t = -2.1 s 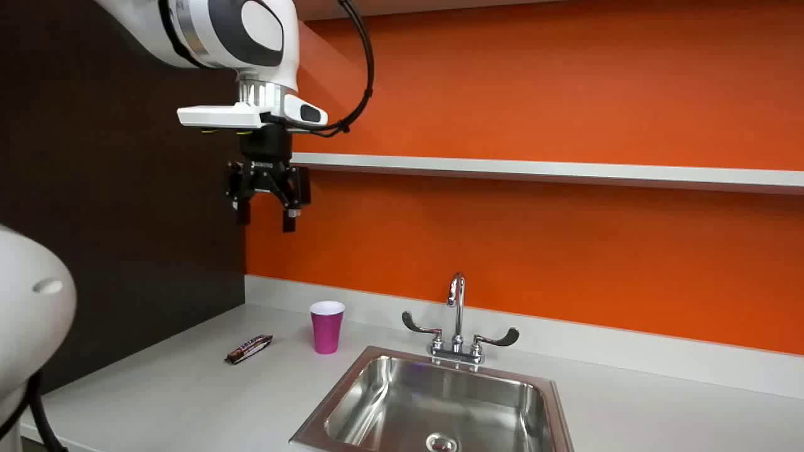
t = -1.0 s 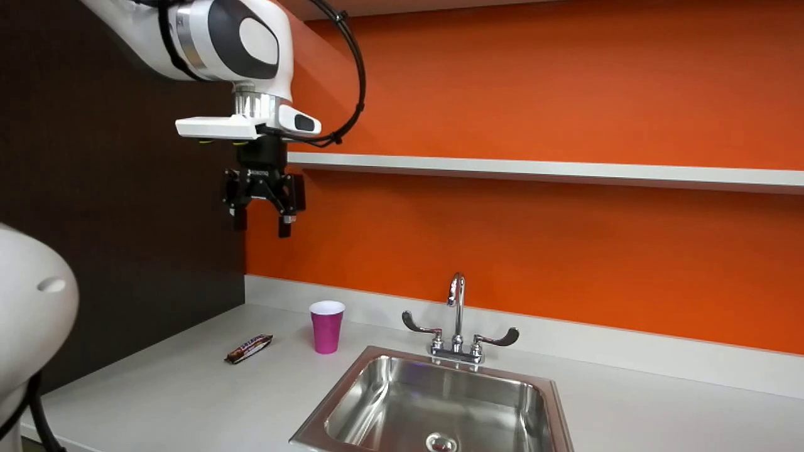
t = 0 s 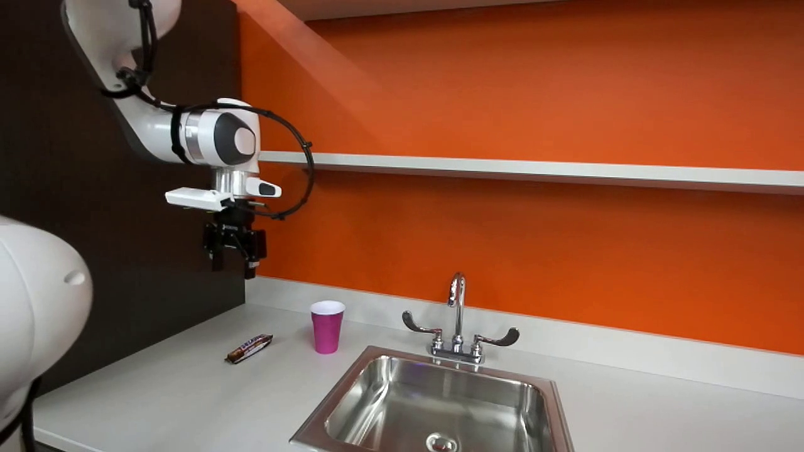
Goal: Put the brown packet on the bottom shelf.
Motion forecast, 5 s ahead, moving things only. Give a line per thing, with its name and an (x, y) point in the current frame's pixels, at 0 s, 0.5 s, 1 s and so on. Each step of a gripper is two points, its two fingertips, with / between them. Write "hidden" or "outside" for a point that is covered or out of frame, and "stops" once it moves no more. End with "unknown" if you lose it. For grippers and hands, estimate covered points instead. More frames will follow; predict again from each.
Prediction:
gripper: (251, 278)/(219, 271) (249, 305)/(220, 298) (259, 323)/(232, 316) (256, 339)/(228, 333) (259, 344)/(231, 338) (259, 348)/(233, 341) (262, 349)/(236, 343) (265, 349)/(239, 342) (264, 351)/(241, 344) (257, 353)/(248, 351) (257, 352)/(252, 350)

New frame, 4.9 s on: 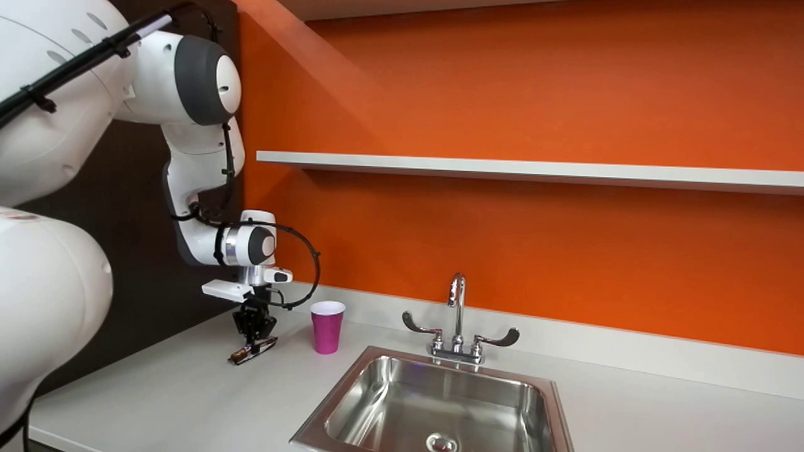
brown snack packet: (254, 350) (264, 337) (254, 335) (245, 310) (250, 241) (256, 179) (274, 139) (297, 130) (318, 136) (328, 141) (330, 150)
gripper: (256, 352)/(252, 351) (267, 340)/(263, 339) (259, 338)/(254, 337) (248, 315)/(243, 313) (255, 245)/(250, 243) (259, 177)/(254, 177) (279, 138)/(274, 137) (302, 130)/(297, 130) (322, 137)/(317, 137) (333, 143)/(328, 143) (342, 145)/(325, 145)

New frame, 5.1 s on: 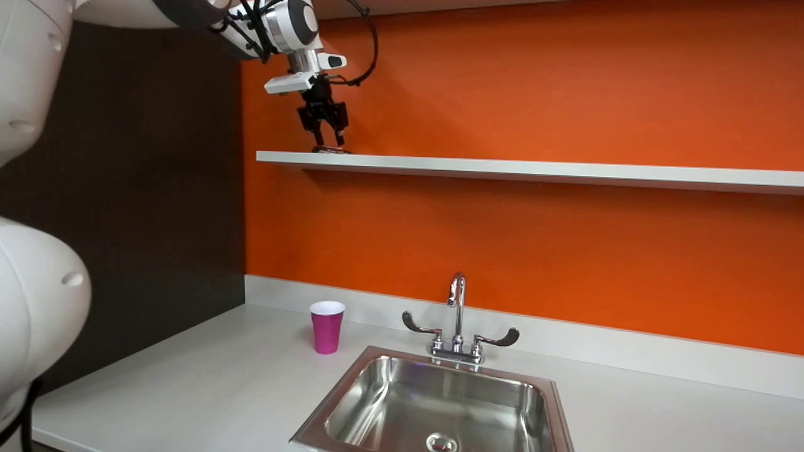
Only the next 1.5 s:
gripper: (343, 144)/(323, 145) (340, 135)/(314, 137) (323, 139)/(293, 141) (300, 164)/(266, 165)

